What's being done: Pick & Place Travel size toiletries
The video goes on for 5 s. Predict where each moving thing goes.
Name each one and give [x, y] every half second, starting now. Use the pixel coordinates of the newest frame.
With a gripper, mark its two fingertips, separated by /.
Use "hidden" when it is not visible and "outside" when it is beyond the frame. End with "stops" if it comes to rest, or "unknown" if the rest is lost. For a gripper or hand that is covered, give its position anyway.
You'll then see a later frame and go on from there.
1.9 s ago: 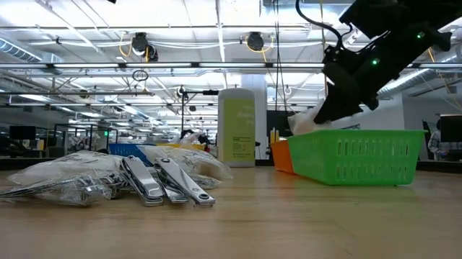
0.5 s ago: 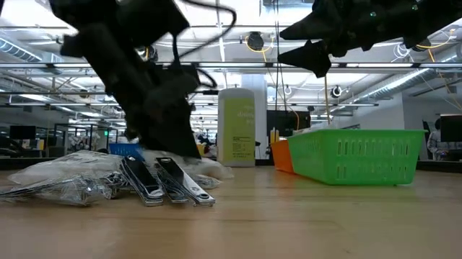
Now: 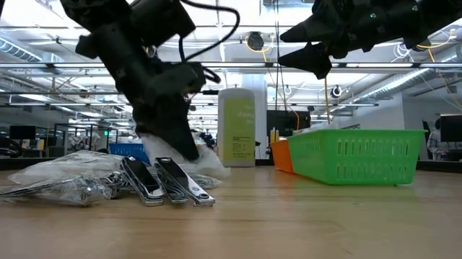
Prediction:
white plastic packet: [182, 158] [191, 107] [222, 54] [225, 50] [227, 47] [225, 41] [266, 81] [307, 120] [312, 127] [301, 128] [292, 134]
robot's left gripper: [195, 160]/[197, 158] [203, 100]/[203, 100] [230, 45]/[230, 44] [235, 40]/[235, 40] [236, 35]/[237, 34] [237, 12]/[238, 6] outside [172, 33]/[177, 16] [172, 33]/[177, 17] [170, 37]/[175, 21] [128, 82]/[128, 65]
robot's right gripper: [277, 31]/[275, 54] [278, 33]/[275, 57] [264, 35]/[262, 59] [245, 23]/[243, 51] [240, 30]/[239, 45] [240, 46]/[240, 46] [289, 89]/[289, 89] [316, 124]/[316, 124] [313, 130]/[316, 131] [300, 95]/[309, 103] [293, 58]/[298, 74]

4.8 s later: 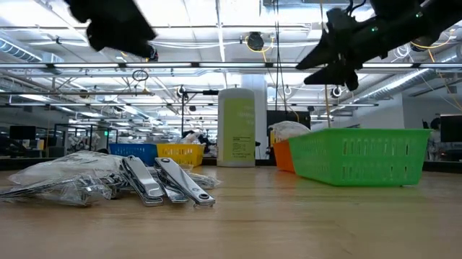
white plastic packet: [71, 168] [78, 158] [86, 148] [94, 138] [192, 63] [218, 48] [228, 51] [246, 55] [265, 66] [283, 87] [302, 109]
robot's left gripper: [155, 56]/[157, 39] [103, 134]/[98, 131] [93, 168]/[84, 175] [103, 132]/[103, 132] [213, 43]/[213, 43] [220, 42]/[220, 42] [220, 41]/[220, 41] outside outside [180, 18]/outside [178, 24]/[183, 0]
robot's right gripper: [295, 63]/[301, 77] [293, 64]/[297, 80] [296, 67]/[299, 83] [295, 60]/[298, 77] [281, 27]/[278, 48] [238, 11]/[237, 43] [220, 25]/[221, 44] [224, 33]/[224, 36] [293, 77]/[294, 77] [311, 126]/[312, 125] [298, 118]/[304, 117]

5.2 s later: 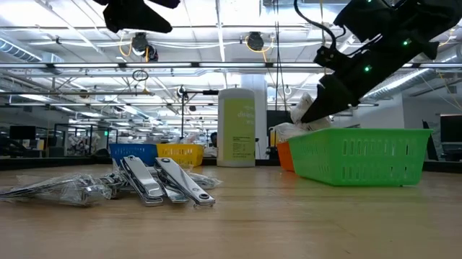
plastic-wrapped nail clipper: [131, 173] [131, 173] [131, 173] [131, 173] [131, 173] [130, 173] [136, 145] [204, 6] [211, 6] [218, 7] [225, 7]
robot's left gripper: [175, 29]/[181, 6] [172, 35]/[178, 13] [172, 36]/[179, 14] [143, 101]/[147, 80] [130, 180]/[154, 173] [122, 187]/[135, 185] [126, 184]/[127, 184] [219, 1]/outside outside outside outside
robot's right gripper: [297, 115]/[306, 114] [312, 117]/[322, 118] [308, 93]/[318, 102] [298, 18]/[295, 46] [293, 26]/[291, 52] [293, 27]/[291, 53] [293, 29]/[292, 54] [287, 13]/[281, 41] outside/[244, 10] outside outside/[222, 4]

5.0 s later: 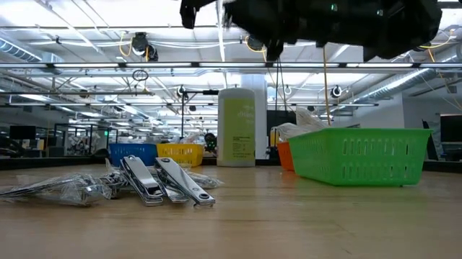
plastic-wrapped nail clipper: [225, 7] [277, 71] [329, 134] [359, 173] stops
plastic-wrapped nail clipper: [191, 179] [191, 179] [191, 179] [192, 179] [194, 179] [197, 178] [199, 163] [204, 108] [209, 87] [215, 66] [219, 49]
robot's left gripper: outside [188, 17]/outside [184, 71]/[195, 58] [185, 83]/[190, 66] [192, 144]/[179, 153] [182, 183]/[173, 193] [179, 190]/[177, 191] [205, 92]/[205, 93] [216, 53]/[216, 55] stops
robot's right gripper: outside/[222, 4] [312, 55]/[310, 60] [345, 105]/[344, 113] [329, 45]/[321, 66] [327, 9]/[310, 37] [327, 12]/[310, 39] [327, 13]/[310, 39] [298, 15]/[292, 37] [257, 36]/[257, 57] [224, 18]/[225, 43] [223, 36]/[223, 42]

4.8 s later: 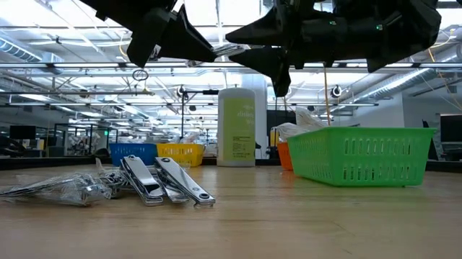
plastic-wrapped nail clipper: [218, 53] [219, 42] [254, 51] [327, 91] [349, 133] [368, 169] stops
plastic-wrapped nail clipper: [136, 177] [136, 177] [136, 177] [136, 177] [136, 177] [136, 177] [137, 177] [142, 176] [155, 158] [178, 117] [202, 73]
silver nail clipper: [185, 182] [185, 182] [185, 182] [185, 182] [185, 182] [185, 182] [186, 181] [198, 182] [214, 186] stops
silver nail clipper: [142, 181] [142, 181] [142, 181] [142, 181] [142, 181] [142, 181] [143, 181] [142, 182] [136, 186] [132, 188] [132, 188]
plastic-wrapped nail clipper: [167, 186] [167, 186] [167, 186] [167, 186] [167, 186] [167, 186] [167, 185] [165, 183] [157, 184] [150, 186] [150, 186]
robot's left gripper: [216, 54]/[216, 56] [219, 50]/[220, 51] outside [149, 9]/outside [156, 26]/[157, 12] [155, 28]/[151, 8] [139, 108]/[127, 102] [132, 184]/[120, 189] [134, 185]/[131, 187] [189, 78]/[189, 78] [211, 44]/[210, 43]
robot's right gripper: [223, 30]/[224, 46] [223, 40]/[223, 41] [245, 30]/[245, 30] [343, 71]/[343, 71] [354, 83]/[351, 89] [347, 63]/[340, 79] [339, 49]/[331, 66] [338, 48]/[330, 65] [337, 47]/[330, 64] [284, 10]/[278, 28] [235, 9]/[233, 30]

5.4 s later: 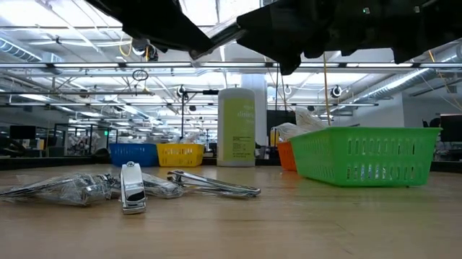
plastic-wrapped nail clipper: [220, 39] [261, 49] [301, 59] [338, 102] [372, 167] stops
silver nail clipper: [214, 186] [214, 186] [214, 186] [214, 186] [214, 186] [214, 186] [214, 186] [216, 186] [217, 180] [205, 104] [209, 50]
plastic-wrapped nail clipper: [150, 186] [150, 186] [150, 186] [150, 186] [150, 186] [150, 186] [151, 186] [154, 184] [155, 178] [140, 178] [136, 178]
robot's left gripper: [213, 48]/[213, 47] [217, 51]/[216, 47] outside [160, 55]/[162, 47] [160, 82]/[160, 74] [174, 62]/[170, 49] [208, 133]/[199, 129] [204, 190]/[194, 194] [190, 195]/[188, 196] [203, 49]/[203, 50] [202, 52]/[203, 54]
robot's right gripper: [233, 10]/[231, 26] [233, 10]/[232, 14] [280, 7]/[279, 10] [352, 71]/[350, 72] [355, 77]/[346, 84] [356, 65]/[343, 78] [355, 63]/[342, 76] [353, 58]/[340, 71] [353, 58]/[339, 71] [295, 22]/[296, 47] [226, 16]/[229, 50]

